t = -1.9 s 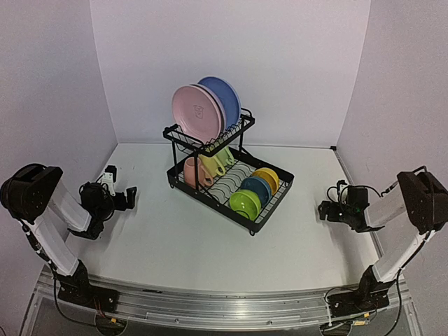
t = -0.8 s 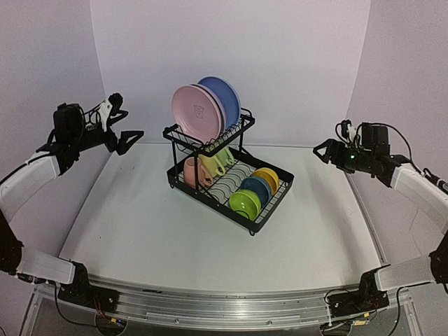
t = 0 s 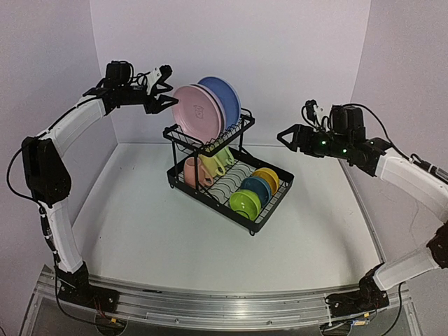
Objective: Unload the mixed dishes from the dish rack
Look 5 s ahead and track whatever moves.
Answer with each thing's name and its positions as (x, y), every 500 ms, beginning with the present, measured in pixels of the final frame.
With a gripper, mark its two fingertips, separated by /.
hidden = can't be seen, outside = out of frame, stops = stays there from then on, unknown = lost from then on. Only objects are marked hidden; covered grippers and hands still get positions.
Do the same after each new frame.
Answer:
pink plate: (197, 114) (197, 114) (196, 110) (194, 104) (191, 92) (159, 91) (132, 170) (134, 193) (134, 202) stops
robot's left gripper: (172, 89)/(177, 101) (175, 93)/(178, 101) (177, 98)/(178, 101) (176, 99)/(176, 100) (168, 82)/(169, 83) (113, 81)/(114, 81) (110, 183)/(110, 182) (112, 214)/(112, 214) (103, 217)/(114, 208) (93, 162)/(105, 153) (109, 149)/(123, 143)
robot's right gripper: (278, 137)/(294, 142) (276, 140)/(292, 144) (275, 141)/(291, 145) (275, 141)/(291, 146) (275, 141)/(291, 146) (276, 142)/(292, 148) (271, 136)/(286, 142) (251, 130)/(267, 135) (220, 117)/(239, 117) (209, 111)/(223, 107) (224, 103)/(226, 102)

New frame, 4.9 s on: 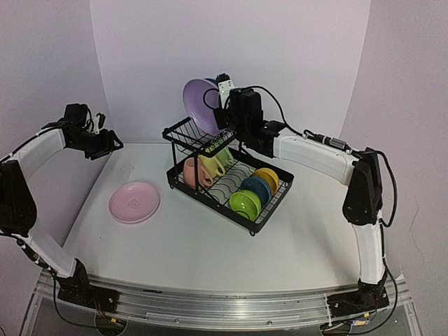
purple plate: (204, 106) (193, 101) (174, 116) (158, 129) (154, 136) (139, 149) (128, 185) (130, 197) (135, 200) stops
robot's left gripper: (109, 152)/(122, 146) (115, 124)/(127, 123) (116, 86)/(125, 99) (124, 92)/(130, 108) (131, 110)/(132, 111) (117, 135)/(118, 135) (104, 184)/(105, 184) (109, 194)/(110, 194) (112, 198)/(118, 197) (109, 190)/(118, 190) (108, 146)/(122, 149)
robot's right gripper: (223, 104)/(226, 104) (213, 97)/(215, 96) (192, 99)/(194, 98) (183, 120)/(185, 120) (180, 124)/(182, 124) (166, 136)/(189, 126) (181, 125)/(207, 115) (182, 133)/(208, 122) (183, 125)/(210, 115) (195, 121)/(225, 110) (233, 88)/(261, 80)

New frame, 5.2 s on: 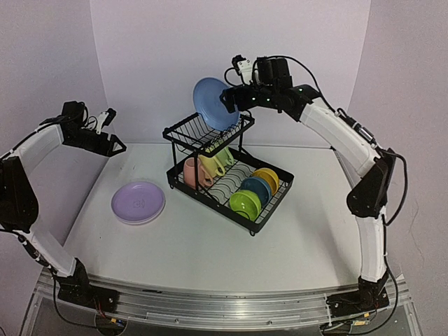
blue plate: (217, 104) (216, 104) (216, 96) (207, 69) (170, 108) (154, 132) (148, 145) (131, 180) (132, 194) (137, 200) (137, 201)
robot's left gripper: (112, 146)/(125, 149) (115, 143)/(128, 146) (116, 140)/(128, 143) (113, 107)/(125, 115) (114, 75)/(124, 90) (125, 105)/(130, 111) (126, 122)/(127, 123) (110, 168)/(110, 168) (111, 184)/(112, 184) (116, 191)/(117, 191) (111, 190)/(118, 191)
robot's right gripper: (223, 98)/(249, 89) (234, 101)/(237, 99) (239, 89)/(241, 89) (237, 66)/(239, 66) (202, 103)/(203, 103) (185, 125)/(186, 125) (176, 136)/(186, 135) (182, 124)/(211, 119) (188, 118)/(219, 113) (187, 122)/(218, 116) (185, 125)/(216, 118)

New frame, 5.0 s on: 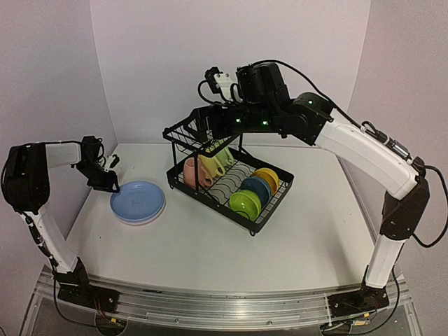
green bowl: (245, 205) (245, 205) (245, 205) (245, 205) (245, 205) (248, 202) (252, 193) (260, 184) (302, 199) (314, 206) (315, 207)
robot's left gripper: (111, 190)/(118, 191) (114, 195)/(121, 196) (109, 174)/(118, 176) (110, 175)/(119, 177) (113, 189)/(119, 190) (113, 189)/(119, 190) (114, 189)/(120, 190) (114, 185)/(120, 186) (122, 176)/(128, 177) stops
robot's right gripper: (185, 126)/(216, 118) (200, 136)/(231, 127) (267, 179)/(282, 174) (248, 197)/(262, 190) (251, 200)/(258, 195) (258, 197)/(261, 194) (257, 176)/(257, 176) (274, 167)/(274, 167) (329, 189)/(329, 190) (330, 209)/(332, 210) (301, 177)/(316, 179)

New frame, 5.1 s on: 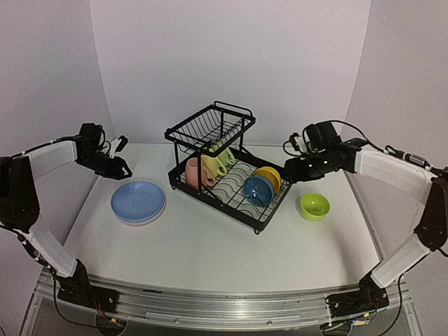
dark blue bowl: (259, 190) (259, 190) (259, 190) (258, 189) (258, 186) (247, 166) (268, 162) (308, 164) (322, 187) (318, 200) (318, 202)
robot's right gripper: (283, 176)/(299, 174) (255, 185)/(272, 174) (257, 179)/(263, 174) (261, 177)/(263, 174) (262, 174)/(263, 172) (255, 146)/(256, 145) (270, 147)/(270, 147) (326, 159)/(326, 159) (333, 193)/(334, 193) (333, 205)/(334, 205) (325, 203)/(337, 208)

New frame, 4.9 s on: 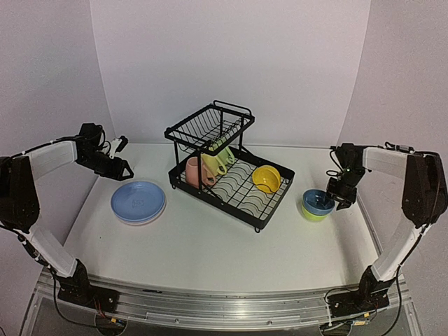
yellow bowl: (266, 179) (266, 179) (266, 179) (266, 179) (266, 179) (267, 178) (268, 177) (269, 177) (276, 180) stops
robot's left gripper: (121, 173)/(132, 176) (121, 173)/(133, 176) (121, 173)/(133, 176) (121, 173)/(133, 176) (120, 180)/(130, 181) (119, 197)/(127, 199) (120, 202)/(127, 204) (120, 204)/(127, 206) (120, 200)/(127, 202) (120, 198)/(128, 200) (120, 196)/(128, 198)
robot's right gripper: (326, 203)/(337, 208) (323, 208)/(334, 212) (321, 205)/(332, 209) (305, 166)/(327, 163) (268, 175)/(284, 166) (271, 171)/(281, 164) (275, 170)/(278, 167) (276, 170)/(279, 167) (287, 147)/(287, 147) (293, 149)/(297, 148) (272, 168)/(288, 172)

